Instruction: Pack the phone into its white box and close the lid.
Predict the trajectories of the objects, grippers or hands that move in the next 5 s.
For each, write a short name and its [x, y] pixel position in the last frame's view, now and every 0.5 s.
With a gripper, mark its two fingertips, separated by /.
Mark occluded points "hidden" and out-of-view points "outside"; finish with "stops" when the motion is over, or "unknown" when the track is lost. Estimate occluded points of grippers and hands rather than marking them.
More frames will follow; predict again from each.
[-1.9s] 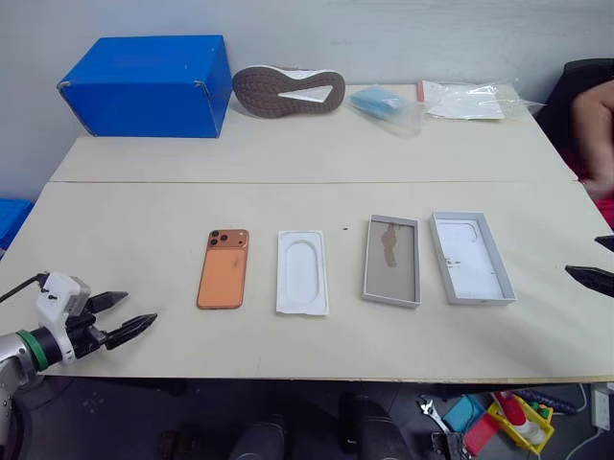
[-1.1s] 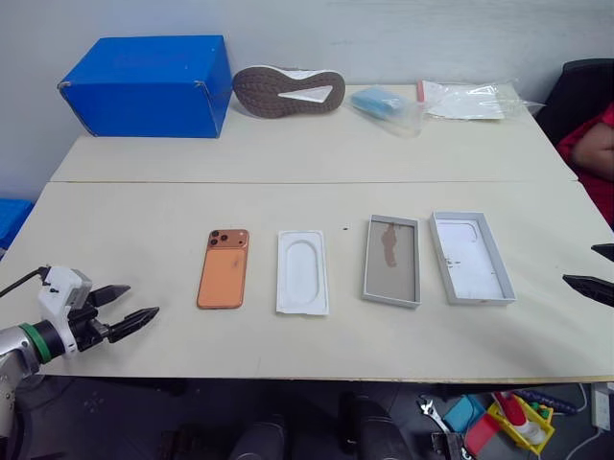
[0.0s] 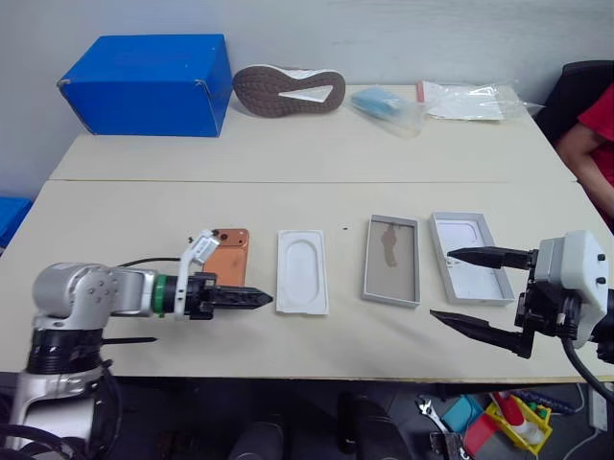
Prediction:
white moulded insert tray: [302, 272] [303, 272] [305, 272] [309, 273] [318, 272] [318, 269] [318, 270] [321, 270] [330, 265] [313, 261] [286, 254]
left gripper: [273, 299]/[266, 301] [295, 301]/[287, 304] [304, 300]/[297, 302] [305, 298]/[297, 301] [307, 293]/[301, 296] [307, 289]/[302, 293] [308, 299]/[301, 303] [316, 296]/[308, 300] [325, 290]/[319, 293] [304, 288]/[299, 291] [271, 284]/[266, 286]
right gripper: [429, 311]/[446, 254] [413, 317]/[432, 261] [409, 318]/[429, 263] [409, 319]/[429, 264] [409, 319]/[429, 264] [410, 322]/[430, 267] [410, 322]/[430, 267] [409, 321]/[429, 267] [409, 322]/[430, 268] [406, 328]/[424, 274] [393, 324]/[403, 285]

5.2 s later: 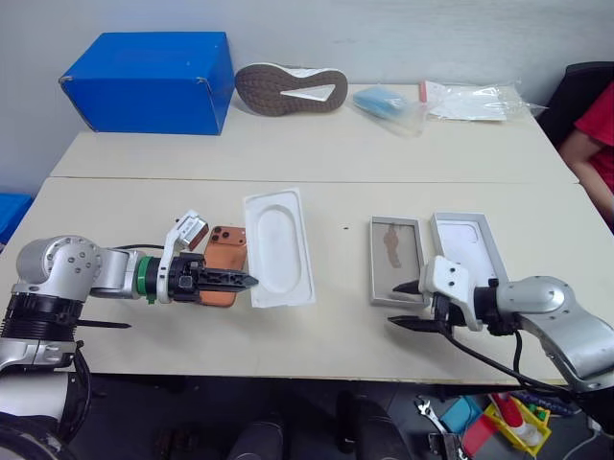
white moulded insert tray: [278, 248] [271, 249] [286, 254] [324, 265] [356, 283] [360, 284] [363, 287] [365, 289] [364, 290] [360, 289] [359, 288]
box base with brown cardboard interior: [397, 262] [375, 271] [357, 288] [359, 288] [360, 288] [363, 288] [364, 288] [364, 288] [362, 288] stops
left gripper: [259, 282]/[254, 284] [249, 281]/[246, 283] [263, 285]/[259, 286] [300, 292]/[296, 293] [333, 306]/[329, 307] [339, 307]/[335, 307] [343, 304]/[334, 305] [345, 295]/[328, 300] [341, 294]/[328, 294] [314, 313]/[314, 306] [308, 321]/[308, 317]
right gripper: [387, 319]/[392, 289] [367, 318]/[370, 310] [349, 341]/[350, 330] [366, 356]/[370, 319] [426, 349]/[445, 294] [425, 354]/[447, 300] [426, 352]/[449, 298] [423, 351]/[446, 298] [412, 347]/[430, 299] [388, 337]/[392, 322] [372, 330]/[372, 327]

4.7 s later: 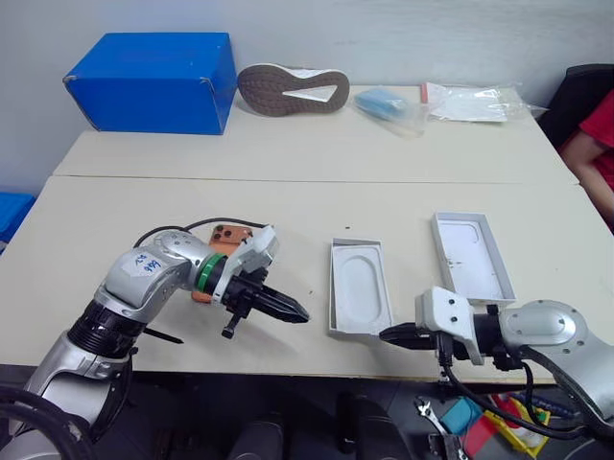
white moulded insert tray: [361, 289] [359, 287] [358, 286] [359, 287] [355, 287] [349, 286] [343, 286] [339, 285] [335, 284] [329, 284] [328, 284]
box base with brown cardboard interior: [358, 287] [358, 287] [358, 287] [358, 287] [354, 287] [348, 287] [342, 287] [338, 286] [334, 286] [329, 285] [328, 285]
left gripper: [309, 320]/[309, 316] [307, 321]/[308, 318] [304, 320]/[305, 316] [299, 315]/[300, 311] [299, 313]/[300, 310] [300, 312]/[301, 308] [303, 310]/[304, 306] [308, 307]/[309, 303] [301, 297]/[302, 294] [249, 272]/[247, 269] [200, 253]/[195, 254]
right gripper: [379, 336]/[379, 333] [368, 326]/[368, 323] [361, 315]/[362, 312] [376, 300]/[377, 297] [382, 292]/[383, 289] [375, 289]/[376, 285] [369, 284]/[370, 281] [366, 281]/[367, 277] [362, 284]/[363, 280] [333, 270]/[334, 267] [280, 265]/[281, 263]

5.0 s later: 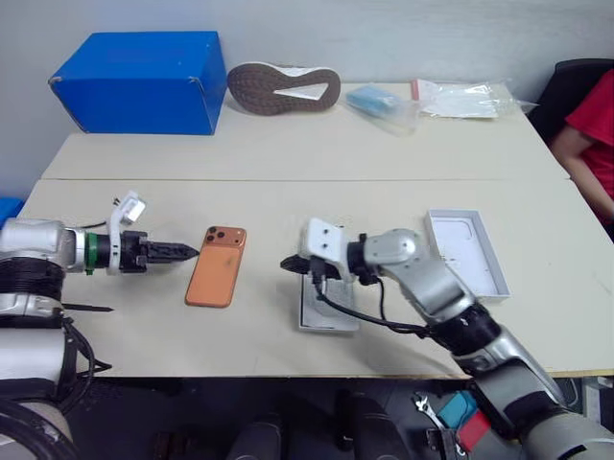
orange smartphone: [216, 266] [217, 267] [227, 271] [236, 273] [240, 270] [237, 268] [239, 265] [236, 264] [246, 270] [259, 277] [291, 276]
left gripper: [200, 253]/[195, 254] [212, 264]/[200, 267] [220, 270]/[208, 277] [227, 274]/[215, 285] [231, 273]/[220, 288] [234, 268]/[217, 280] [239, 267]/[222, 277] [249, 274]/[237, 280] [259, 288]/[250, 293] [269, 304]/[261, 307] [301, 306]/[294, 310]
right gripper: [280, 265]/[281, 263] [252, 282]/[253, 279] [254, 285]/[255, 282] [257, 287]/[258, 284] [263, 281]/[264, 278] [259, 283]/[260, 280] [259, 283]/[260, 280] [257, 283]/[258, 281] [301, 293]/[305, 272] [357, 304]/[365, 262] [392, 312]/[405, 257]

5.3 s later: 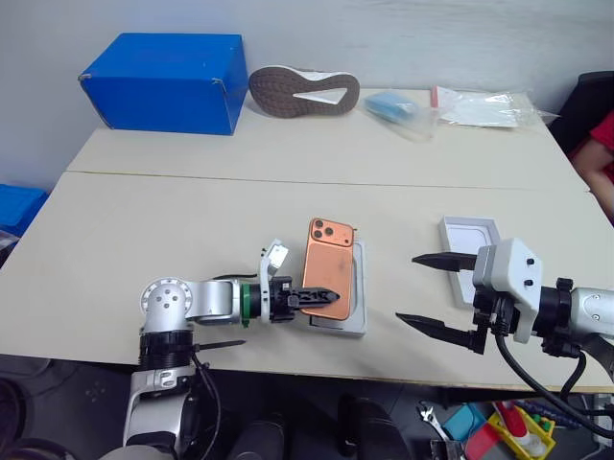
orange smartphone: [328, 268] [336, 276] [343, 282] [338, 280] [335, 279] [332, 278] [334, 275] [335, 281] stops
left gripper: [340, 296]/[333, 300] [348, 301]/[341, 305] [356, 307]/[347, 310] [357, 300]/[344, 313] [360, 294]/[343, 319] [364, 290]/[342, 320] [366, 294]/[341, 313] [362, 305]/[336, 324] [358, 306]/[333, 322] [342, 299]/[324, 309] [325, 291]/[315, 296]
right gripper: [395, 313]/[412, 260] [396, 316]/[414, 264] [396, 319]/[416, 267] [396, 320]/[416, 268] [395, 318]/[416, 267] [393, 317]/[415, 266] [389, 320]/[411, 269] [385, 319]/[407, 268] [380, 320]/[401, 270] [376, 321]/[396, 271] [373, 322]/[391, 272]

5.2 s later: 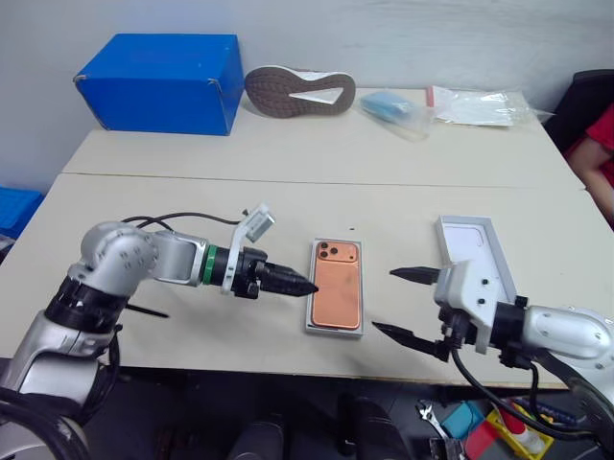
orange smartphone: [336, 285] [335, 285] [334, 285] [334, 285] [334, 285] [331, 285] [329, 285] [322, 285] stops
white moulded insert tray: [336, 287] [334, 287] [333, 287] [333, 287] [334, 287] [331, 286] [328, 286] [321, 286] stops
box base with brown cardboard interior: [336, 288] [334, 288] [333, 288] [333, 287] [334, 287] [331, 287] [328, 287] [321, 287] stops
white box lid: [477, 262] [475, 261] [473, 259] [474, 260] [474, 259] [438, 242] [360, 236] [296, 234] [266, 247] [261, 255] [257, 262]
left gripper: [319, 288]/[311, 291] [307, 285]/[302, 273] [293, 269]/[291, 259] [282, 269]/[283, 250] [272, 283]/[274, 250] [265, 290]/[265, 254] [255, 297]/[254, 260] [248, 298]/[244, 263] [247, 297]/[242, 262] [245, 295]/[239, 259] [243, 292]/[237, 257]
right gripper: [371, 322]/[389, 272] [395, 299]/[408, 269] [429, 276]/[440, 262] [440, 257]/[451, 258] [429, 251]/[440, 255] [406, 236]/[414, 237] [336, 229]/[344, 231] [276, 223]/[285, 226] [249, 233]/[258, 235] [244, 242]/[252, 243] [238, 251]/[247, 252]

